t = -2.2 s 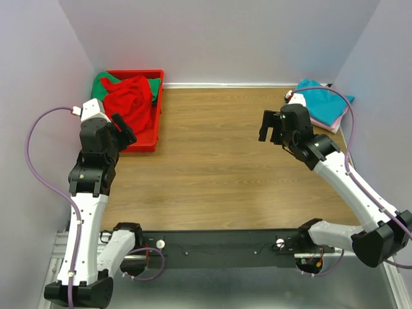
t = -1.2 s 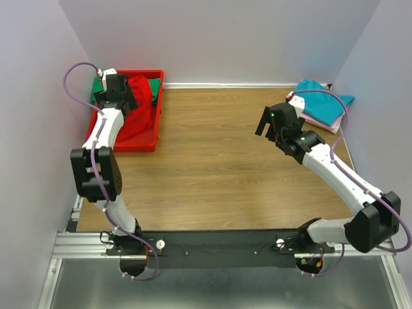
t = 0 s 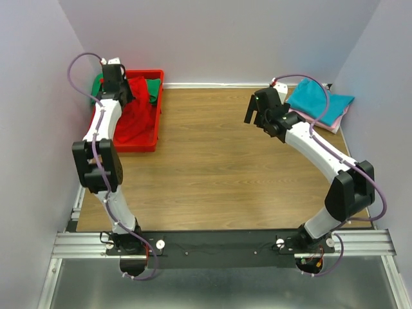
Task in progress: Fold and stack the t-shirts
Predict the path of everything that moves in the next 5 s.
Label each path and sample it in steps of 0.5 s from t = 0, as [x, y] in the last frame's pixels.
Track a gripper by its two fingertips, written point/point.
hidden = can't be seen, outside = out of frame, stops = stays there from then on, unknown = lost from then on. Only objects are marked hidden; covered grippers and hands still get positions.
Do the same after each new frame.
red t-shirt: [127, 108] [144, 93] [187, 145] [211, 186] [212, 186] [212, 185] [212, 176] [212, 153] [222, 149] [229, 151] [230, 151]
robot's left gripper: [127, 97]/[127, 97] [129, 50]/[129, 50] [162, 63]/[173, 68] [166, 151]/[186, 152] [173, 171]/[192, 170] [183, 173]/[200, 173] [202, 153]/[202, 153] [199, 127]/[214, 127] [163, 152]/[178, 148] [168, 156]/[182, 152] [172, 156]/[184, 154]
robot's right gripper: [250, 116]/[272, 122] [263, 123]/[286, 129] [273, 126]/[295, 134] [263, 154]/[284, 163] [254, 162]/[274, 171] [260, 158]/[276, 165] [262, 152]/[267, 154] [270, 154]/[270, 155] [284, 159]/[284, 159] [295, 163]/[295, 163] [296, 161]/[296, 161]

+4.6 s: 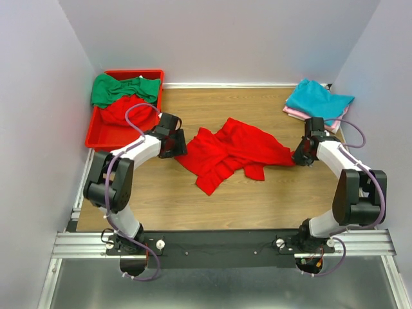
red t-shirt: [230, 151] [230, 151] [232, 152] [233, 153] [233, 153] [233, 153] [235, 144] [234, 124] [235, 121] [245, 141] [245, 117]
robot's left gripper: [172, 156]/[186, 153] [171, 156]/[183, 154] [176, 154]/[177, 154] [177, 153]/[177, 153] [177, 159]/[177, 159] [178, 159]/[178, 159] [174, 128]/[174, 128] [151, 69]/[151, 69] [89, 55]/[89, 55] [121, 33]/[121, 33] [167, 13]/[167, 13]
robot's right gripper: [295, 163]/[295, 163] [296, 161]/[296, 161] [294, 161]/[299, 164] [306, 158]/[318, 167] [304, 162]/[312, 168] [306, 160]/[308, 161] [315, 140]/[315, 140] [344, 88]/[344, 88] [388, 73]/[388, 73] [382, 74]/[382, 74] [350, 78]/[350, 78]

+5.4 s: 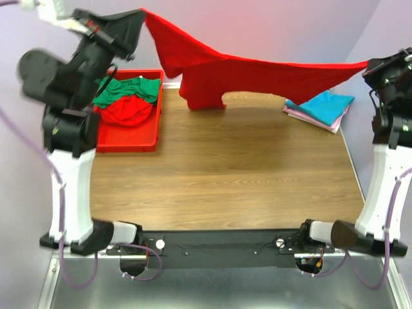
red t-shirt: [239, 72] [249, 106] [259, 140] [249, 161] [246, 162] [247, 162] [247, 162] [247, 154] [247, 145] stops
robot's left gripper: [137, 9]/[137, 9] [71, 42]/[71, 42] [124, 9]/[124, 9] [197, 57]/[215, 55] [205, 96]/[223, 97] [192, 148]/[210, 146] [191, 154]/[209, 152] [195, 139]/[213, 138] [193, 122]/[210, 121] [182, 124]/[202, 124] [182, 179]/[201, 180]
robot's right gripper: [374, 60]/[374, 60] outside outside [333, 110]/[343, 120] [320, 116]/[338, 130] [298, 144]/[315, 157] [294, 156]/[310, 169] [295, 148]/[310, 161] [295, 138]/[310, 152] [294, 136]/[309, 149] [294, 140]/[310, 154]

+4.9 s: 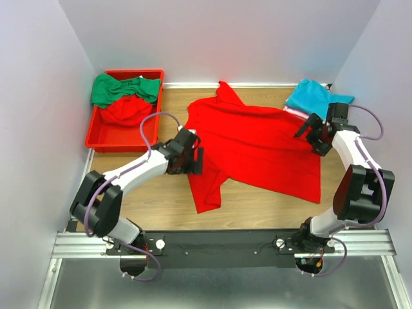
robot's left gripper: [180, 172]/[200, 173] [187, 197]/[203, 197] [191, 208]/[204, 209] [199, 208]/[200, 208] [195, 192]/[195, 192] [182, 193]/[182, 193] [174, 187]/[174, 187] [169, 183]/[169, 183] [170, 183]/[170, 183] [171, 180]/[171, 180] [171, 179]/[171, 179]
robot's right gripper: [295, 137]/[311, 150] [293, 145]/[310, 159] [293, 149]/[309, 163] [293, 149]/[310, 163] [294, 153]/[311, 166] [299, 171]/[317, 185] [298, 188]/[313, 202] [302, 196]/[312, 207] [302, 196]/[311, 206] [301, 197]/[307, 203] [301, 197]/[302, 198]

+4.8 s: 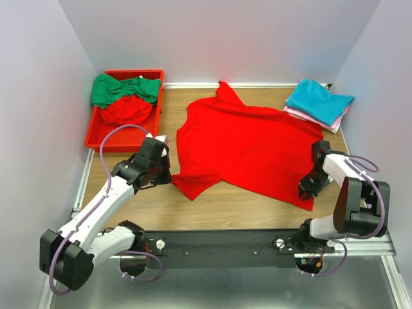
robot's left gripper: [171, 179]/[171, 179] [170, 175]/[170, 175] [160, 162]/[160, 162] [157, 154]/[157, 154] [157, 152]/[157, 152] [158, 151]/[158, 151] [158, 152]/[158, 152] [158, 153]/[158, 153] [159, 164]/[159, 164] [164, 166]/[164, 166] [174, 140]/[174, 140]
robot's right gripper: [301, 197]/[303, 200] [301, 193]/[301, 193] [293, 186]/[293, 186] [286, 173]/[288, 175] [289, 184]/[296, 189] [281, 201]/[293, 209] [282, 202]/[289, 209] [285, 204]/[285, 204] [291, 203]/[291, 203] [291, 201]/[291, 201] [286, 193]/[286, 193]

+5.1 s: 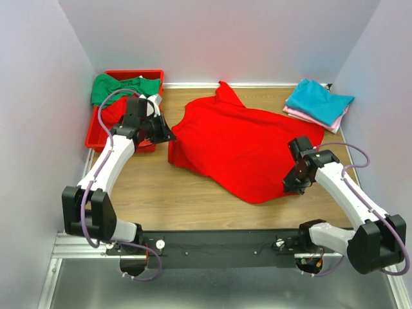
robot's left gripper: [175, 138]/[175, 138] [182, 125]/[182, 125] [187, 110]/[187, 110] [190, 102]/[190, 102] [191, 102]/[194, 101] [190, 107]/[201, 103] [189, 138]/[200, 135] [184, 146]/[197, 145] [177, 157]/[191, 155] [182, 150]/[195, 149] [188, 153]/[194, 153]
robot's right gripper: [286, 191]/[286, 191] [293, 182]/[293, 182] [298, 176]/[298, 176] [300, 174]/[300, 174] [301, 174]/[301, 174] [303, 148]/[315, 159] [289, 166]/[301, 177] [285, 173]/[296, 187] [285, 182]/[297, 197] [288, 171]/[300, 186] [288, 172]/[300, 187]

